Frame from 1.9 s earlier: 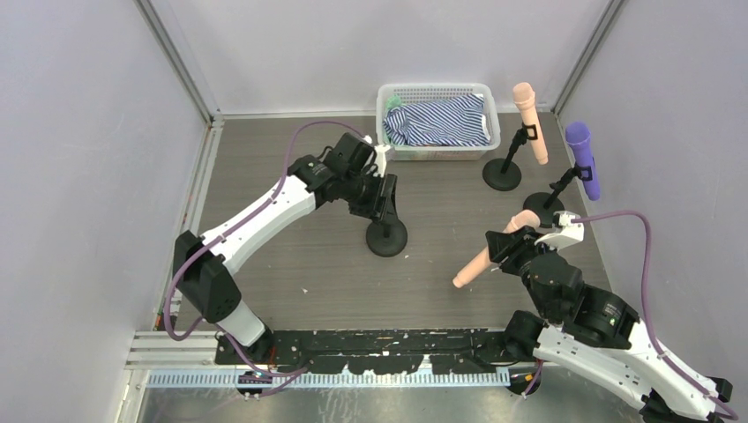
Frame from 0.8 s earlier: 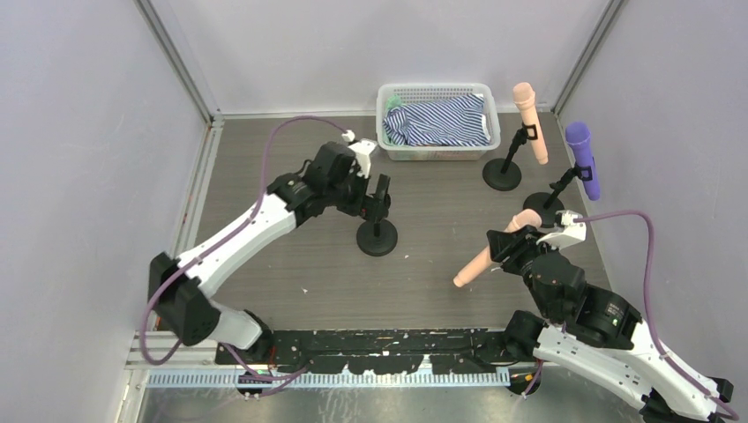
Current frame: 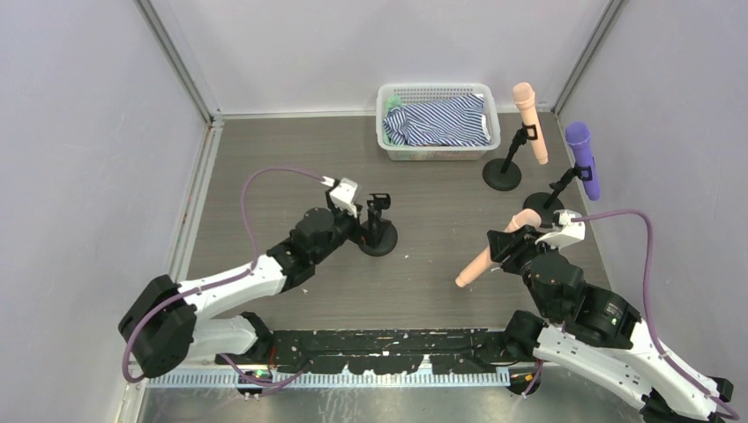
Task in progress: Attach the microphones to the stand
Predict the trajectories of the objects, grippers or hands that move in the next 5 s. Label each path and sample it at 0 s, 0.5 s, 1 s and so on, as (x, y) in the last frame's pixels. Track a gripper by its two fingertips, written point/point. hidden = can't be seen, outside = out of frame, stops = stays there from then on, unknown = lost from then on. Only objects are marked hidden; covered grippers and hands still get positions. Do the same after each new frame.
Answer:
peach microphone: (499, 248) (499, 248) (498, 247) (497, 243) (496, 242) (494, 243) (488, 242) (488, 243) (488, 245) (486, 248) (471, 241)
black round-base microphone stand: (378, 226) (378, 226) (381, 229) (385, 244) (396, 257) (412, 267) (415, 276) (418, 279) (420, 279) (416, 278) (411, 276)
robot's left gripper: (362, 207)/(389, 220) (375, 201)/(394, 211) (384, 205)/(391, 209) (384, 222)/(390, 226) (386, 223)/(392, 226) (412, 238)/(418, 242) (415, 246)/(428, 258) (426, 256)/(441, 271) (423, 246)/(438, 257) (427, 251)/(433, 257) (411, 243)/(418, 249)
robot's right gripper: (490, 232)/(503, 236) (490, 232)/(504, 236) (490, 232)/(503, 236) (481, 230)/(493, 229) (485, 227)/(497, 225) (480, 230)/(493, 226) (472, 231)/(484, 226) (469, 233)/(481, 224) (471, 235)/(482, 226) (466, 243)/(476, 231) (459, 236)/(469, 222)

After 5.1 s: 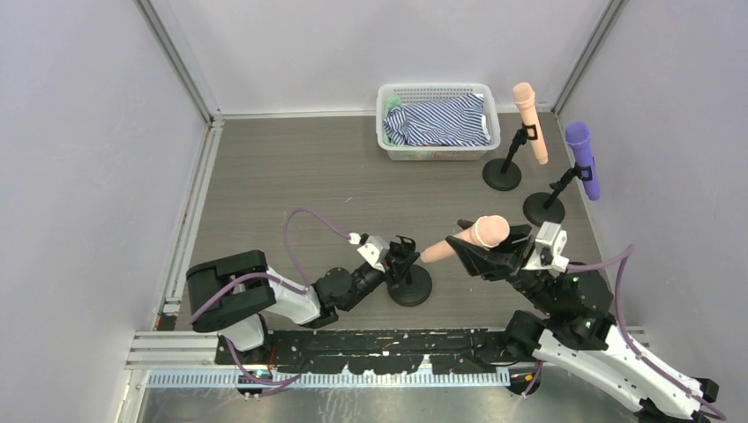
peach microphone: (466, 238) (451, 237) (449, 238) (452, 240) (451, 235) (448, 232) (446, 231) (441, 227) (429, 223) (423, 223) (418, 225)
robot's right gripper: (447, 234)/(457, 220) (429, 234)/(438, 219) (427, 234)/(436, 219) (436, 241)/(445, 227) (431, 231)/(441, 219) (430, 228)/(440, 216) (428, 229)/(438, 217) (422, 226)/(432, 214) (412, 223)/(422, 213) (402, 218)/(413, 209) (391, 228)/(402, 219)

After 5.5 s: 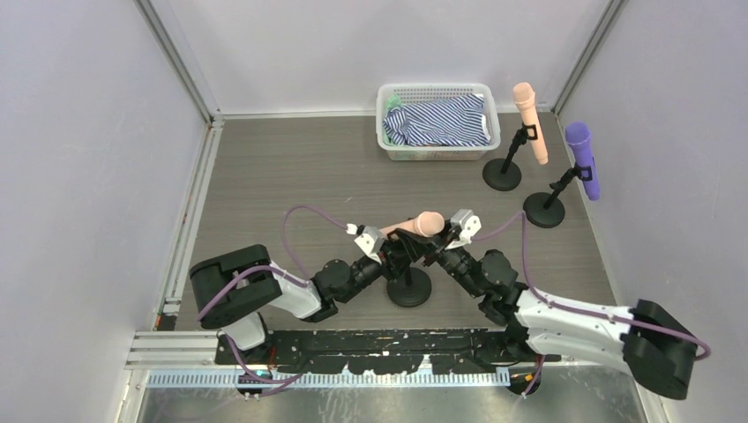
peach microphone: (413, 227) (417, 233) (418, 238) (418, 239) (417, 237) (416, 235) (416, 236) (422, 238) (463, 211) (495, 174) (500, 165)
black round-base microphone stand: (408, 270) (407, 274) (406, 276) (406, 277) (406, 276) (406, 276) (406, 276) (408, 276) (453, 237) (476, 201) (478, 195)
robot's left gripper: (413, 243)/(419, 249) (418, 250)/(423, 256) (419, 251)/(424, 257) (419, 250)/(424, 257) (418, 248)/(423, 255) (418, 248)/(423, 254) (418, 248)/(423, 255) (422, 248)/(427, 255) (460, 215)/(466, 221) (491, 176)/(497, 182) (497, 173)/(503, 180)
robot's right gripper: (396, 231)/(406, 221) (418, 252)/(435, 233) (423, 246)/(442, 226) (419, 242)/(433, 228) (416, 239)/(429, 225) (414, 238)/(428, 225) (414, 240)/(428, 226) (430, 261)/(450, 233) (463, 255)/(489, 230) (463, 266)/(486, 239) (464, 266)/(488, 238)

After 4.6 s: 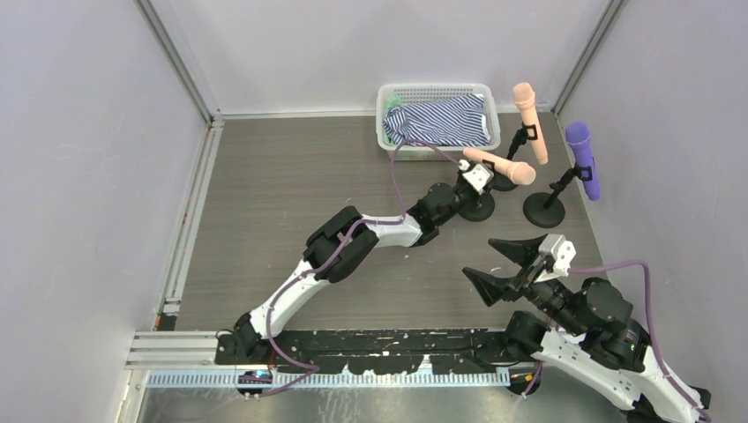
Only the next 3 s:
robot's left gripper: (495, 172)/(501, 177) (490, 176)/(501, 188) (455, 191)/(480, 214) (390, 209)/(422, 223) (318, 231)/(352, 239) (299, 242)/(333, 252) (297, 243)/(331, 252)
robot's right gripper: (463, 266)/(486, 239) (464, 264)/(489, 238) (480, 252)/(509, 230) (461, 244)/(494, 229) (447, 238)/(479, 233) (479, 225)/(513, 223) (485, 227)/(520, 228)

